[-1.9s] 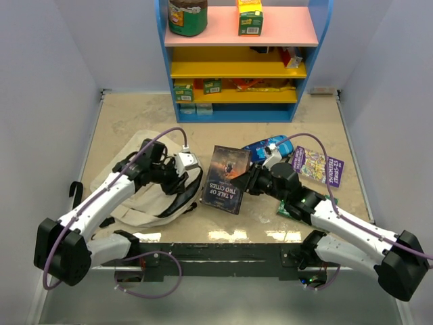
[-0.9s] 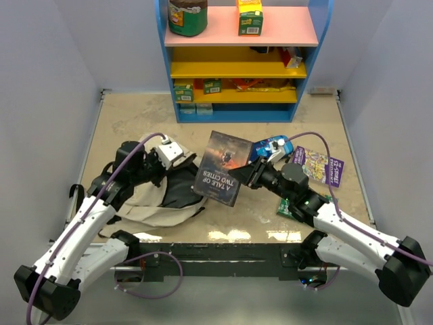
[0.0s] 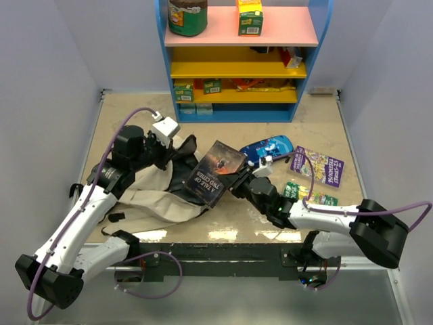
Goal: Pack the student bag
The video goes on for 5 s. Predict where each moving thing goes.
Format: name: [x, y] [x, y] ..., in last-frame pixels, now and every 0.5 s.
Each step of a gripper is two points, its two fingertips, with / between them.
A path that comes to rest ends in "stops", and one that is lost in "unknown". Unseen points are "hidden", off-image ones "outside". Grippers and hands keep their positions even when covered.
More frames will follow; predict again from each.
beige backpack: [149, 185] [142, 189] [149, 186] [155, 188] [154, 193] [157, 193] stops
dark A Tale of Two Cities book: [215, 174] [189, 182] [182, 174] [181, 183] [170, 196] stops
green Treehouse book: [307, 206] [307, 206] [307, 206] [307, 206] [307, 206] [307, 206] [307, 206] [307, 206] [307, 206] [307, 206] [267, 199]
robot's left gripper: [177, 150]/[177, 150] [181, 150]/[181, 150] [182, 158]/[183, 158] [183, 166]/[183, 166] [185, 173]/[185, 173] [184, 174]/[184, 174] [183, 179]/[183, 179] stops
robot's right gripper: [219, 177]/[221, 178] [187, 179]/[190, 180] [178, 163]/[179, 164] [174, 177]/[175, 178] [166, 197]/[169, 198] [169, 192]/[188, 193] [221, 154]/[242, 161] [276, 163]/[298, 175] [278, 179]/[297, 186] [287, 184]/[290, 185] [248, 183]/[248, 183]

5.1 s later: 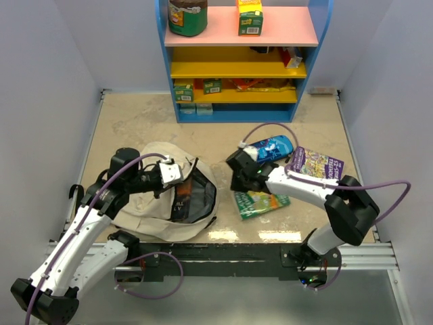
green Treehouse book: [260, 198] [239, 188] [220, 181] [214, 198] [216, 198] [215, 197] [214, 196] [208, 191] [200, 188] hidden [177, 193]
robot's right gripper: [235, 186]/[235, 186] [225, 176]/[225, 176] [205, 161]/[205, 161] [189, 189]/[190, 188] [203, 173]/[224, 175] [226, 202]/[243, 212] [219, 196]/[231, 211] [216, 193]/[217, 196] [185, 190]/[187, 193] [170, 201]/[181, 206] [202, 180]/[203, 180]

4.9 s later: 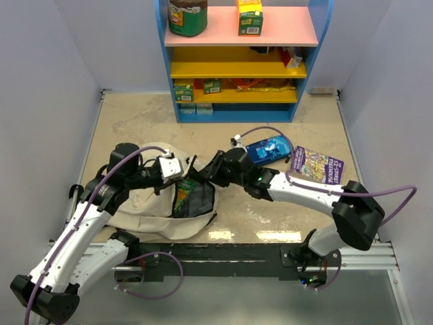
purple Treehouse book: [317, 167] [317, 167] [317, 167] [317, 167] [316, 167] [307, 166] [299, 165] [285, 165] [262, 170] stops
blue pencil case: [266, 151] [266, 151] [266, 151] [266, 151] [266, 151] [257, 151] [248, 152] [236, 153] [216, 154] stops
robot's right gripper: [198, 174]/[204, 177] [197, 194]/[197, 194] [179, 198]/[181, 198] [229, 145]/[247, 156] [306, 142]/[319, 159] [319, 142]/[331, 156] [310, 145]/[323, 156] [277, 148]/[287, 154] [249, 150]/[267, 159] [254, 179]/[269, 193] [263, 174]/[277, 190]

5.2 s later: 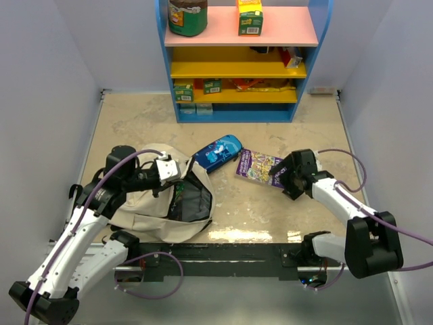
purple Treehouse book: [262, 168] [261, 167] [259, 160] [257, 159] [239, 149] [206, 179] [192, 196] [181, 199] [168, 202] [162, 203] [168, 203]
robot's right gripper: [270, 174]/[283, 190] [272, 174]/[283, 189] [277, 178]/[277, 178] [276, 158]/[276, 158] [253, 142]/[253, 143] [218, 177]/[218, 177] [201, 185]/[201, 185] [192, 176]/[192, 176] [180, 189]/[180, 190] [173, 197]/[176, 198] [199, 164]/[216, 168]

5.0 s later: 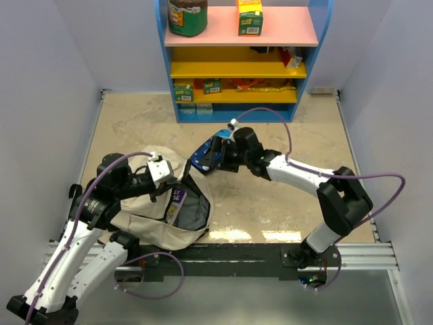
blue pencil case: [213, 151] [214, 151] [215, 152] [220, 154] [233, 161] [234, 162] [234, 162] [229, 160] [225, 158] [221, 161] [218, 167]
robot's right gripper: [199, 164]/[216, 168] [214, 156]/[234, 162] [192, 145]/[213, 147] [198, 151]/[219, 150] [219, 165]/[240, 161] [225, 156]/[249, 156] [238, 162]/[259, 167] [230, 163]/[250, 169] [226, 159]/[242, 165] [227, 155]/[232, 157] [224, 161]/[229, 160]

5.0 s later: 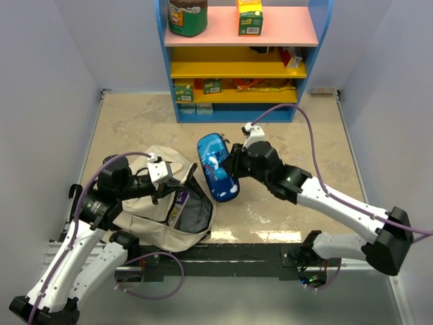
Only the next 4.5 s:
beige backpack: [156, 199] [157, 196] [159, 198] [162, 198] [164, 193] [165, 193] [165, 193] [166, 193] [168, 194] [170, 194]
blue pencil case: [218, 167] [216, 204] [202, 200] [200, 201] [200, 196] [206, 199] [206, 200] [206, 200] [204, 203] [203, 203]
robot's left gripper: [184, 184]/[184, 184] [184, 177]/[184, 177] [188, 183]/[188, 186] [190, 184]/[190, 187] [187, 193]/[187, 197] [184, 202]/[183, 207] [194, 188]/[193, 197] [206, 176]/[206, 196] [193, 174]/[200, 197] [199, 192]/[199, 193]
robot's right gripper: [222, 164]/[228, 163] [220, 199]/[225, 197] [197, 193]/[202, 191] [198, 184]/[203, 182] [198, 187]/[215, 186] [222, 199]/[230, 200] [227, 207]/[228, 207] [216, 202]/[216, 202] [211, 191]/[212, 191] [212, 209]/[212, 209]

